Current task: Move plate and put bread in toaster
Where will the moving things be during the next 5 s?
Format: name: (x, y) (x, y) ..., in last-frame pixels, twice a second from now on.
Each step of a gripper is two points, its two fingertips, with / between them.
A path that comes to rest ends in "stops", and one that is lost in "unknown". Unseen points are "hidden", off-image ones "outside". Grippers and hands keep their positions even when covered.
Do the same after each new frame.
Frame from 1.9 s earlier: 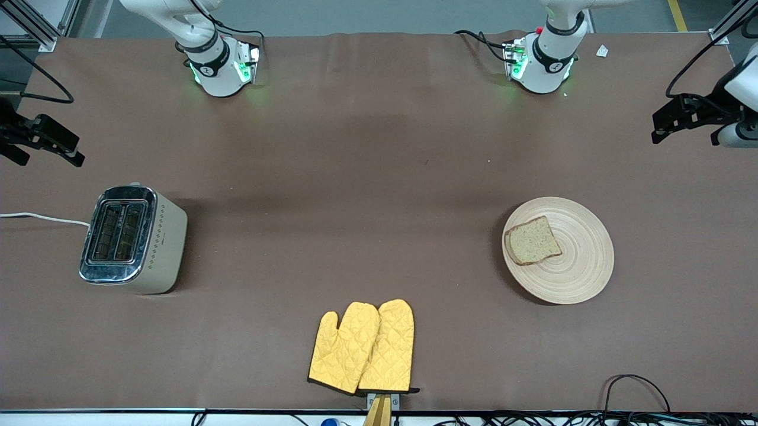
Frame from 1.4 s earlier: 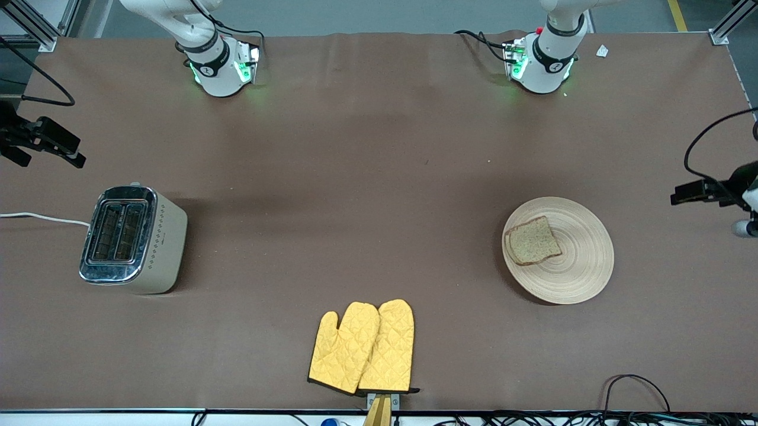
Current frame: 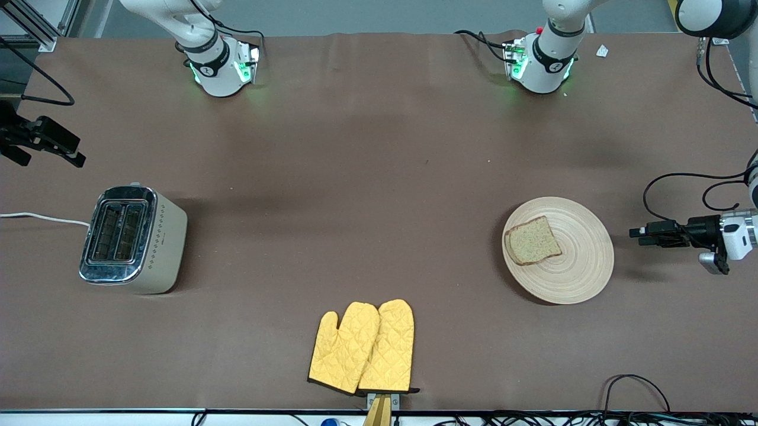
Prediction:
round wooden plate: (558, 250) (558, 250) (558, 250) (558, 249) (553, 245) (530, 238) (489, 229) (444, 231) (398, 233) (373, 235) (374, 236)
slice of bread: (533, 240) (533, 240) (533, 240) (533, 239) (528, 234) (506, 225) (467, 214) (422, 218) (377, 222) (353, 224) (354, 225)
robot's left gripper: (631, 234)/(640, 242) (614, 235)/(620, 243) (605, 241)/(609, 247) (598, 243)/(600, 246) (599, 245)/(599, 246) (575, 241)/(576, 242) (538, 233)/(538, 235) (474, 234)/(475, 236) (427, 233)/(428, 234) (418, 234)/(422, 236) (455, 260)/(470, 265)
robot's right gripper: (31, 162)/(81, 163) (30, 163)/(81, 165) (32, 164)/(83, 165) (32, 164)/(83, 165) (34, 167)/(86, 168) (37, 171)/(88, 171) (40, 173)/(90, 173) (79, 185)/(122, 184) (148, 197)/(188, 199) (198, 209)/(236, 213) (232, 209)/(267, 214)

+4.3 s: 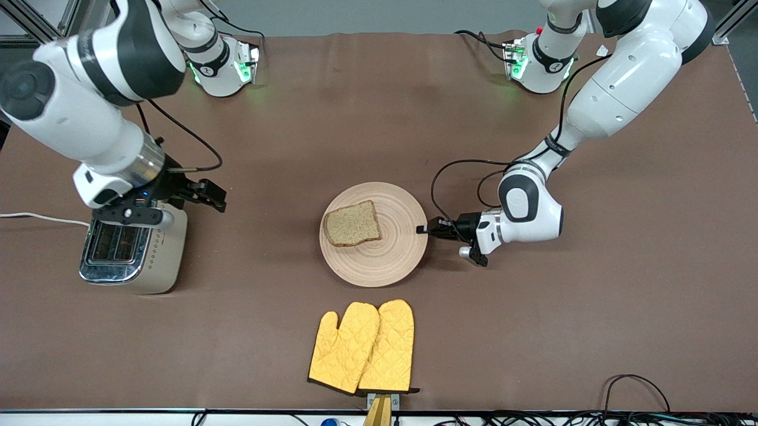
slice of bread: (353, 224) (354, 224) (354, 225) (354, 225) (354, 225) (355, 225) (356, 226) (357, 227) (358, 230) (323, 230) (218, 228)
robot's left gripper: (417, 230)/(418, 231) (430, 246)/(440, 250) (487, 262)/(507, 265) (553, 235)/(588, 238) (624, 215)/(673, 215) (665, 166)/(721, 163) (671, 142)/(727, 140) (671, 141)/(727, 139) (667, 141)/(722, 140) stops
robot's right gripper: (182, 205)/(221, 208) (220, 209)/(256, 214) (246, 212)/(281, 217) (286, 216)/(319, 221) (315, 208)/(342, 211) (319, 219)/(338, 222) (325, 224)/(338, 226) (326, 224)/(338, 226) (334, 228)/(335, 228) (312, 224)/(314, 224) (198, 211)/(200, 212)

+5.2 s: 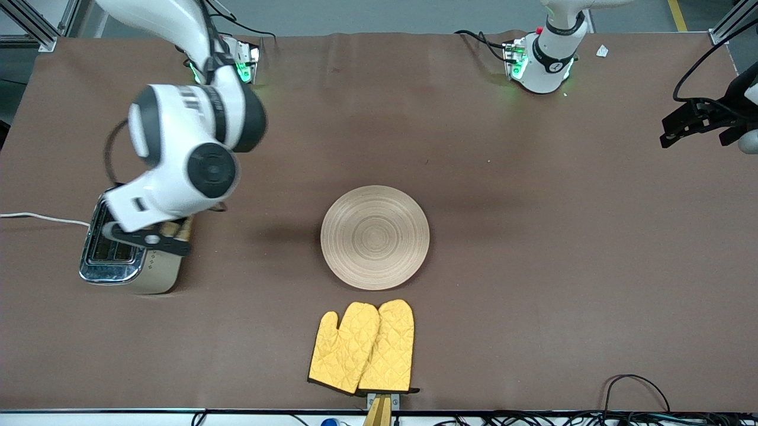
slice of bread: (169, 227) (78, 223) (78, 230) (81, 232) (85, 235) (94, 237) (105, 238) (116, 240) stops
robot's right gripper: (139, 208)/(141, 209) (63, 205)/(65, 206) (70, 212)/(72, 213) (68, 217)/(70, 217) (76, 217)/(78, 218) (88, 220)/(90, 220) (104, 222)/(105, 223) (108, 222)/(109, 223) (114, 221)/(116, 222) stops

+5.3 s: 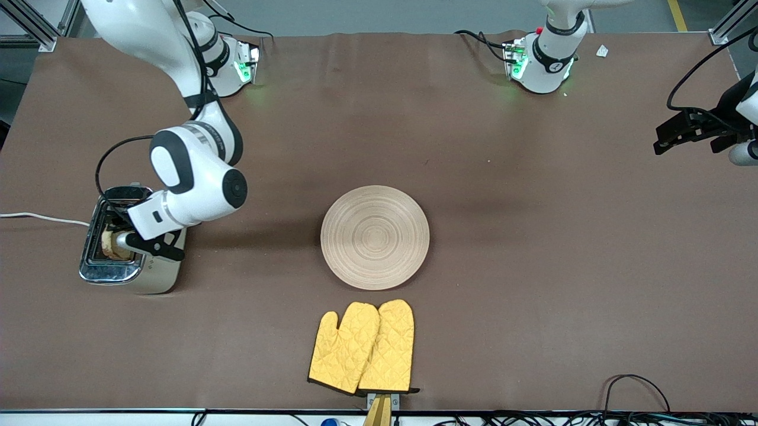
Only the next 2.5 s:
robot's right gripper: (107, 227)/(108, 228) (84, 237)/(96, 240) (99, 229)/(141, 244) (37, 204)/(82, 224) outside/(34, 173) outside/(39, 139)

